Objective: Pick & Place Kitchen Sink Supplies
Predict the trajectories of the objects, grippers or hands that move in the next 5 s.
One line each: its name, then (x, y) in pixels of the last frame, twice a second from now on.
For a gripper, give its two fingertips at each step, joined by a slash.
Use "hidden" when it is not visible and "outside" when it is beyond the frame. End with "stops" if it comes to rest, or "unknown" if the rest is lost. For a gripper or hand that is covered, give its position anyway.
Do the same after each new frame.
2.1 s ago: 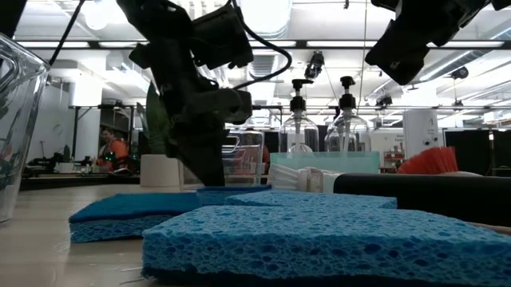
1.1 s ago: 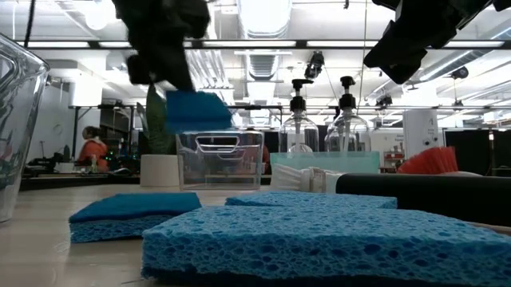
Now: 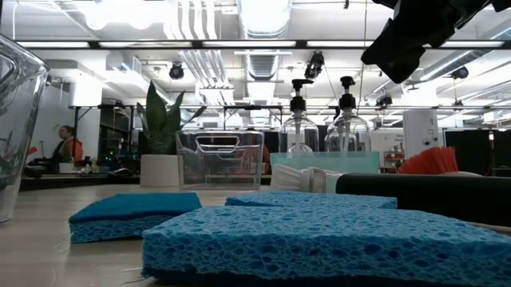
blue sponge: (134, 216) (134, 216) (134, 216) (134, 216) (134, 216) (133, 217) (137, 209) (152, 144) (101, 2) hidden hidden
blue sponge: (327, 246) (327, 246) (327, 246) (327, 246) (327, 246) (327, 246) (331, 246) (343, 246) stops
robot's left gripper: outside outside outside (164, 68)/(163, 36) (175, 166)/(173, 154) (163, 201)/(160, 197) (181, 189)/(181, 189) (200, 103)/(200, 103) outside outside outside

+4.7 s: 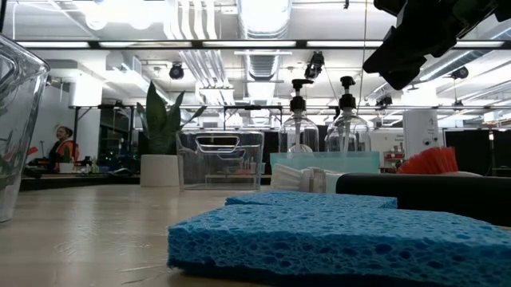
blue sponge: (343, 246) (343, 246) (343, 246) (343, 246) (343, 246) (343, 246) (342, 240) (334, 210) (326, 180) (217, 13) (68, 0)
robot's left gripper: outside outside outside outside outside (249, 124)/(245, 94) (249, 190)/(245, 172) (242, 237)/(237, 226) (234, 205)/(234, 205) (179, 32)/(179, 32) outside
robot's right gripper: (365, 68)/(365, 68) (365, 68)/(364, 68) (364, 68)/(364, 68) (365, 69)/(365, 69) (364, 68)/(364, 68) (365, 70)/(365, 70) (366, 74)/(366, 74) (368, 78)/(368, 78) stops

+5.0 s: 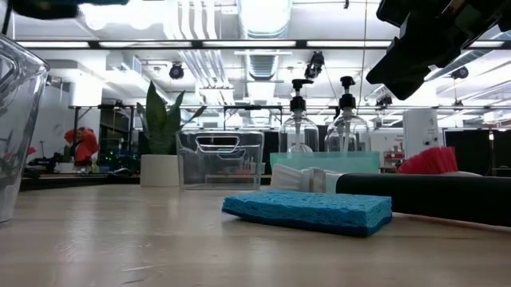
blue sponge: (309, 212) (309, 212) (309, 212) (309, 212) (309, 212) (309, 212) (309, 212) (313, 211) (317, 211) (315, 125) (139, 21)
robot's left gripper: outside outside outside outside outside (267, 40)/(264, 24) (271, 157)/(261, 161) (274, 201)/(264, 215) (270, 236)/(265, 244) (274, 149)/(274, 149) outside

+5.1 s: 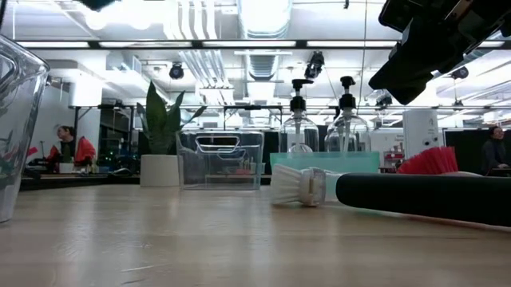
black-handled dish brush: (401, 195) (401, 195) (401, 195) (401, 195) (400, 195) (396, 195) (392, 195) (359, 131) (335, 83) hidden hidden
robot's right gripper: (371, 85)/(371, 85) (371, 85)/(371, 85) (373, 84)/(373, 84) (372, 52)/(370, 55) (367, 95)/(358, 115) (380, 161)/(375, 170) (376, 199)/(370, 201) (361, 195)/(357, 196) outside/(289, 7) outside outside

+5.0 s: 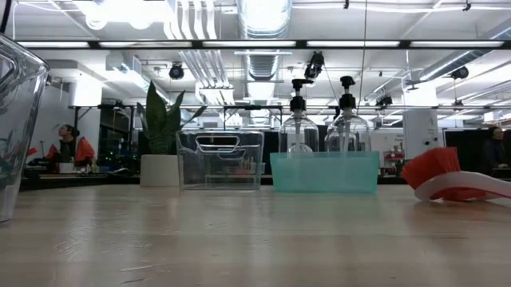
black-handled dish brush: hidden hidden hidden hidden (222, 2) (225, 41) (227, 81) (230, 120) (222, 142) (217, 170) (217, 170)
robot's left gripper: outside outside outside outside outside (212, 66)/(218, 61) (218, 113)/(224, 109) (216, 136)/(222, 133) (207, 153)/(214, 150) (203, 155)/(216, 149) (225, 114)/(236, 104)
robot's right gripper: outside outside outside outside outside outside outside outside outside outside (375, 0)/(359, 41)

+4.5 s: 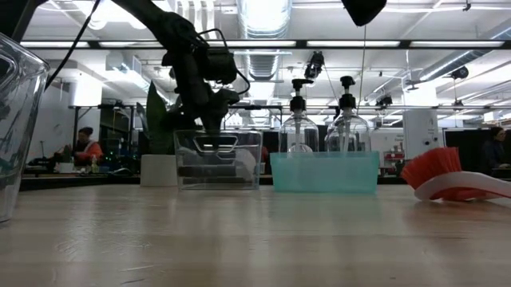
red and white dish brush: (467, 179) (467, 179) (467, 179) (467, 179) (468, 179) (455, 179) (429, 145) (423, 44) (386, 8) (349, 4) (340, 3)
robot's left gripper: (203, 155)/(216, 149) (225, 114)/(236, 104) outside outside outside outside outside outside outside outside outside
robot's right gripper: outside (375, 0)/(359, 41) (433, 143)/(438, 159) (480, 146)/(484, 157) (474, 185)/(482, 184) (466, 198)/(471, 196) (440, 175)/(440, 175) (354, 15)/(354, 20) outside outside outside

